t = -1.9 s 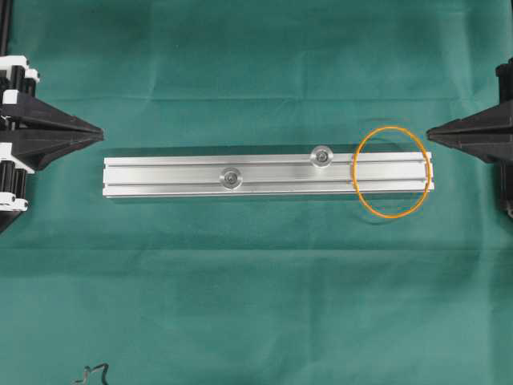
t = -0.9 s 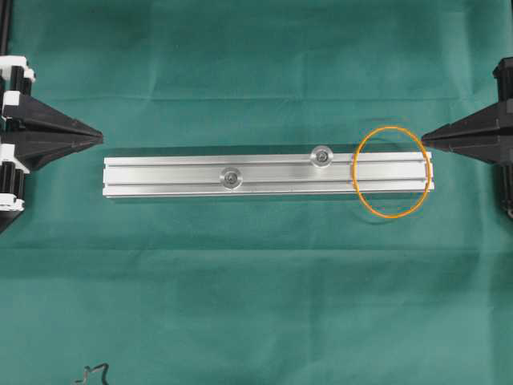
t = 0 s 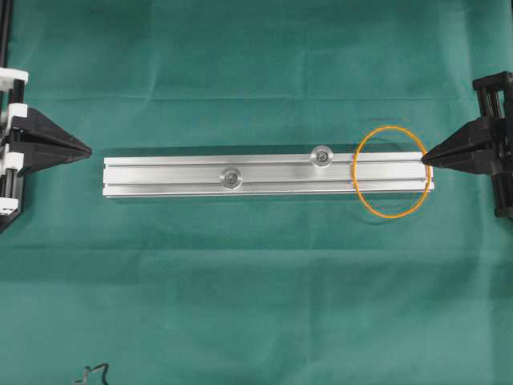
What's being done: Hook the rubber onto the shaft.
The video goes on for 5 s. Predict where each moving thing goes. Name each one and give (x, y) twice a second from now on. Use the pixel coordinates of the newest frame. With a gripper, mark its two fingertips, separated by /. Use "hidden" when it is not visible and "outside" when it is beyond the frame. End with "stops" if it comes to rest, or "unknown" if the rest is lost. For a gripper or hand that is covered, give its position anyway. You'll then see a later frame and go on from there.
robot's right gripper: (427, 165)/(427, 164) (453, 169)/(453, 168) (494, 169)/(494, 168) (493, 170)/(494, 167) (493, 197)/(496, 139) (493, 197)/(496, 140) (453, 197)/(455, 139) (427, 198)/(427, 139) (427, 198)/(427, 140) (423, 204)/(423, 146) (415, 218)/(412, 162)

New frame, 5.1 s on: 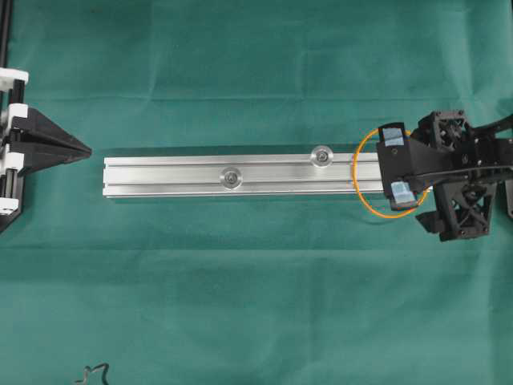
orange rubber ring: (391, 172) (391, 172) (391, 172) (391, 172) (391, 172) (390, 175) (392, 175) (397, 174) (404, 170) (410, 164) (408, 165)
robot's right gripper: (414, 222)/(411, 167) (402, 242)/(398, 189) (397, 248)/(393, 198) (395, 249)/(391, 199) (394, 243)/(391, 205) (392, 225)/(392, 222) (393, 225)/(392, 221) (404, 222)/(403, 218) (420, 211)/(420, 207) (429, 206)/(429, 201) (430, 205)/(429, 201)

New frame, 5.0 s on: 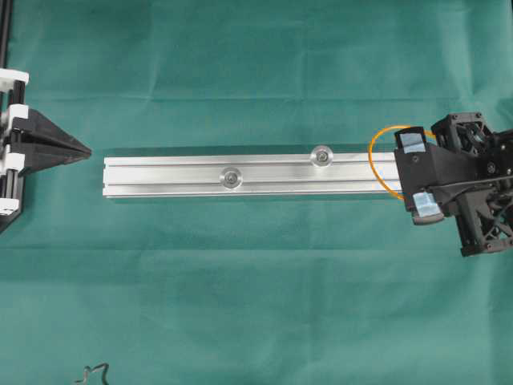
orange rubber ring: (410, 165) (390, 168) (348, 170) (328, 169) (325, 170) (321, 172) (316, 175) (314, 176) (315, 181) (320, 190) (327, 197)
robot's right gripper: (430, 205)/(429, 200) (411, 208)/(411, 203) (363, 208)/(363, 204) (343, 207)/(343, 202) (341, 206)/(340, 202) (334, 208)/(334, 204) (329, 210)/(329, 205) (329, 210)/(329, 205) (330, 214)/(330, 210) (331, 228)/(331, 223) (335, 244)/(334, 239)

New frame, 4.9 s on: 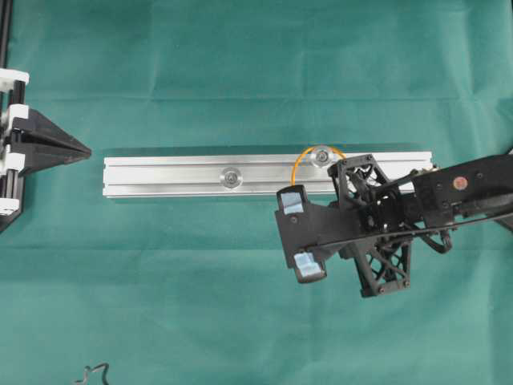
orange rubber ring: (326, 197) (329, 200) (324, 199) (319, 198) (315, 196) (312, 193) (310, 191) (299, 183) (292, 176) (286, 171) (281, 166)
robot's right gripper: (334, 241)/(334, 236) (336, 249)/(335, 244) (332, 250)/(332, 245) (315, 253)/(317, 249) (294, 250)/(296, 246) (290, 238)/(293, 235) (291, 237)/(295, 234) (266, 221)/(269, 218) (250, 200)/(253, 198) (240, 182)/(244, 181) (233, 182)/(237, 180)

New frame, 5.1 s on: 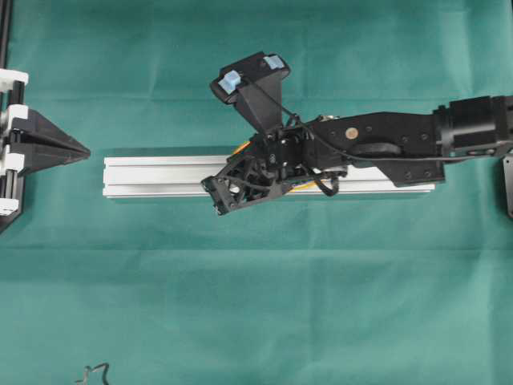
robot's right gripper: (230, 181)/(234, 180) (221, 180)/(225, 178) (213, 181)/(217, 179) (211, 180)/(215, 179) (207, 182)/(211, 181) (208, 178)/(212, 178) (209, 181)/(213, 181) (208, 188)/(211, 188) (207, 190)/(211, 190) (215, 202)/(219, 202) (237, 206)/(241, 205)

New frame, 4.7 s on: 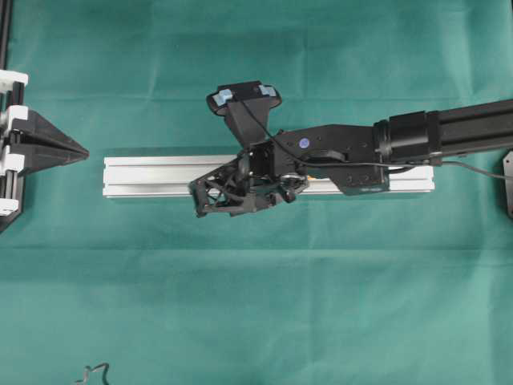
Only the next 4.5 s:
robot's right gripper: (225, 206)/(229, 205) (242, 204)/(246, 204) (255, 196)/(258, 196) (261, 195)/(263, 194) (258, 195)/(261, 194) (238, 199)/(280, 189) (235, 196)/(281, 184) (247, 175)/(291, 152) (259, 189)/(285, 143) (261, 191)/(283, 141)

